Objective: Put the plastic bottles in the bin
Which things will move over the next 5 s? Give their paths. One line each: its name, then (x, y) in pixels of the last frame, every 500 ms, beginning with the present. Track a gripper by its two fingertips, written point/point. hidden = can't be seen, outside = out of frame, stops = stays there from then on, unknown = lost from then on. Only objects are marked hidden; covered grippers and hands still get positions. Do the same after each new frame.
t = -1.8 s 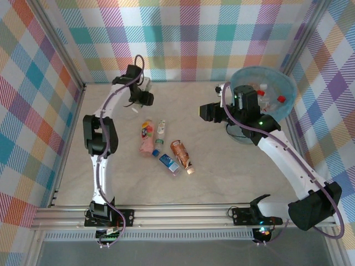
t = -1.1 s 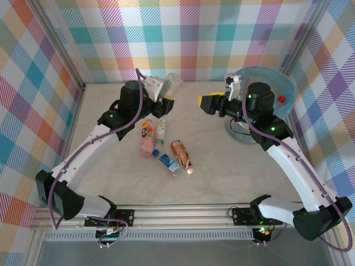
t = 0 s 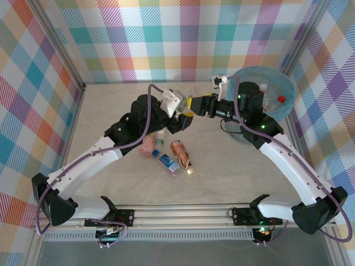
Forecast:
clear bottle with white cap: (182, 104) (200, 92) (242, 86) (264, 89) (263, 94) (261, 100) (260, 102) (260, 103) (260, 103) hidden hidden
robot's left gripper: (182, 105)/(192, 114) (176, 99)/(192, 115) (167, 98)/(185, 114) (170, 101)/(188, 117) (171, 101)/(188, 117) (171, 102)/(189, 118) (171, 102)/(189, 118) (170, 102)/(188, 117) (145, 113)/(163, 116) (146, 126)/(161, 127) (135, 138)/(150, 138)
robot's right gripper: (188, 100)/(195, 98) (194, 94)/(203, 91) (244, 66)/(259, 65) (265, 75)/(279, 75) (255, 94)/(267, 94) (251, 98)/(263, 100) (252, 92)/(268, 95) (254, 89)/(265, 91) (248, 86)/(260, 88) (230, 100)/(241, 99) (219, 109)/(230, 108)

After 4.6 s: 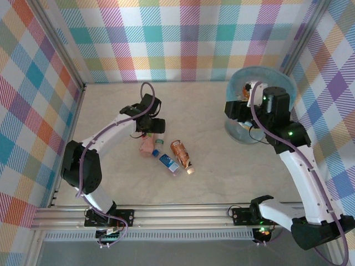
pink bottle with fruit label: (147, 137) (147, 137) (145, 137) (143, 133) (148, 120) (168, 111) (174, 114) (176, 116) (180, 118) (195, 108) (223, 97)
robot's left gripper: (145, 127)/(160, 127) (134, 142)/(148, 141) (134, 146)/(147, 144) (135, 148)/(147, 146) (129, 126)/(141, 125) (160, 123)/(170, 130) (166, 124)/(175, 131) (169, 125)/(178, 133) (171, 128)/(179, 136) (168, 120)/(183, 134) (163, 117)/(180, 132)
robot's right gripper: (226, 104)/(237, 103) (219, 109)/(229, 108) (218, 110)/(228, 108) (216, 110)/(227, 109) (214, 108)/(225, 106) (189, 94)/(196, 90) (185, 94)/(191, 90) (187, 99)/(194, 93) (183, 100)/(189, 96) (193, 94)/(196, 91) (248, 57)/(256, 55)

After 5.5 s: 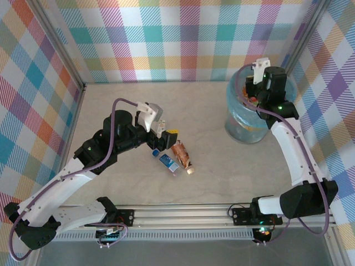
pink bottle with fruit label: (255, 93) (254, 94) (256, 96) (258, 97) (260, 99) (261, 100) stops
clear bottle with green label: (160, 135) (160, 135) (160, 135) (160, 135) (160, 135) (160, 135) (160, 135) (160, 135) (160, 135) (160, 135) (157, 128)
robot's left gripper: (161, 116)/(178, 131) (161, 117)/(178, 131) (162, 117)/(179, 131) (161, 118)/(179, 132) (163, 119)/(181, 132) (160, 117)/(179, 128) (145, 121)/(165, 121) (148, 136)/(164, 134) (153, 136)/(167, 136) (154, 137)/(166, 137) (152, 130)/(162, 129)
robot's right gripper: (251, 78)/(258, 76) (249, 76)/(257, 75) (248, 84)/(267, 86) (251, 85)/(269, 88) (248, 87)/(265, 90) (249, 78)/(264, 81) (216, 98)/(228, 97) (194, 120)/(205, 117) (194, 121)/(206, 118) stops

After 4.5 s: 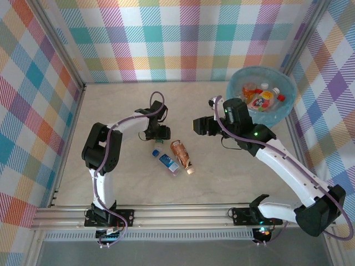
clear bottle with green label: (160, 135) (157, 128) (166, 122) (175, 116) (180, 116) (200, 106) (256, 77) (255, 83) (254, 88) stops
robot's left gripper: (154, 137)/(166, 137) (152, 130)/(162, 130) (165, 108)/(175, 115) (174, 117)/(183, 126) (174, 119)/(184, 130) (164, 111)/(182, 128) (161, 110)/(179, 126) (161, 110)/(180, 126) (164, 111)/(182, 127) stops
robot's right gripper: (194, 123)/(205, 120) (193, 123)/(205, 120) (189, 111)/(200, 105) (180, 113)/(189, 107) (180, 113)/(186, 110) (195, 97)/(205, 93) (252, 65)/(267, 62) (252, 75)/(265, 74) (258, 75)/(269, 78) (262, 78)/(271, 84) (257, 77)/(270, 89)

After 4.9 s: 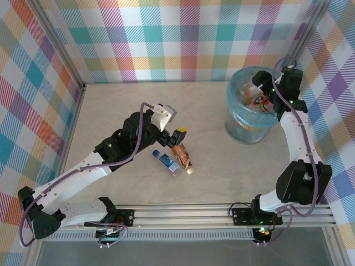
water bottle with blue cap and label: (168, 162) (168, 162) (168, 162) (168, 162) (168, 162) (168, 162) (168, 162) (163, 160) (150, 144) (154, 125) (161, 125)
robot's left gripper: (166, 113)/(184, 128) (167, 113)/(185, 129) (170, 116)/(187, 130) (168, 114)/(187, 128) (150, 134)/(172, 136) (153, 162)/(172, 157) (162, 169)/(178, 163) (162, 170)/(174, 165) (151, 154)/(163, 151) (153, 130)/(165, 133) (159, 131)/(170, 138)
robot's right gripper: (257, 77)/(269, 88) (263, 80)/(276, 89) (257, 78)/(265, 83) (259, 79)/(270, 86) (245, 82)/(259, 85) (221, 104)/(234, 106) (217, 107)/(229, 109) (216, 108)/(229, 111) (214, 109)/(226, 111) (179, 115)/(187, 112) (162, 123)/(169, 120)

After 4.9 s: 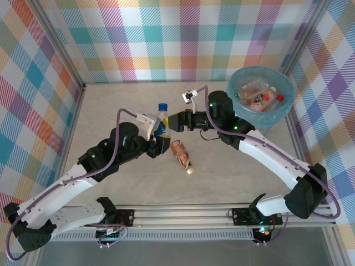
water bottle with blue cap and label: (161, 125) (163, 125) (213, 91) (252, 85) (267, 89) hidden hidden hidden hidden hidden (276, 91)
robot's left gripper: (159, 131)/(170, 137) (159, 129)/(171, 137) (149, 122)/(167, 133) (150, 123)/(168, 134) (151, 123)/(169, 133) (152, 124)/(170, 133) (154, 126)/(173, 133) (160, 137)/(178, 140) (164, 145)/(182, 146) (172, 156)/(189, 155) (177, 160)/(189, 158)
robot's right gripper: (164, 121)/(170, 118) (161, 124)/(165, 121) (200, 92)/(208, 90) (255, 77)/(267, 79) (259, 84)/(279, 89) (259, 87)/(277, 90) (256, 89)/(272, 92) (269, 85)/(287, 91) (265, 87)/(281, 92) (253, 83)/(269, 85) (237, 94)/(252, 95)

